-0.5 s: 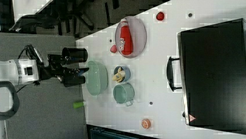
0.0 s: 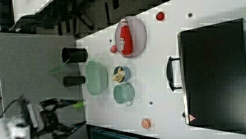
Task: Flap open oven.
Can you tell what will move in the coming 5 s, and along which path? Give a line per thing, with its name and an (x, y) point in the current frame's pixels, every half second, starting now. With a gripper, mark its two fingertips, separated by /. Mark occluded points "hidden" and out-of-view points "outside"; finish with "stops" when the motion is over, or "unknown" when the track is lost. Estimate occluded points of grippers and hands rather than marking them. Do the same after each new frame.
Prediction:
oven door with black handle: (178, 73) (178, 73) (178, 73) (178, 73) (178, 73) (178, 73) (178, 73) (176, 73) (175, 73) (174, 72) (172, 72)
robot gripper: (86, 122)/(80, 102) (97, 111)/(92, 98) (107, 100)/(105, 94) (137, 87)/(134, 85) (159, 81)/(156, 80) (169, 79)/(166, 79) (178, 77)/(175, 78) (175, 76)/(172, 77) (172, 75)/(170, 76) (169, 75)/(167, 76) (166, 75)/(165, 76)

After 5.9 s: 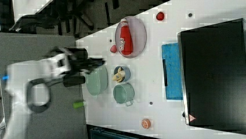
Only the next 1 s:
robot gripper: (105, 62)/(103, 60) (95, 72)/(92, 69) (85, 81)/(83, 77)

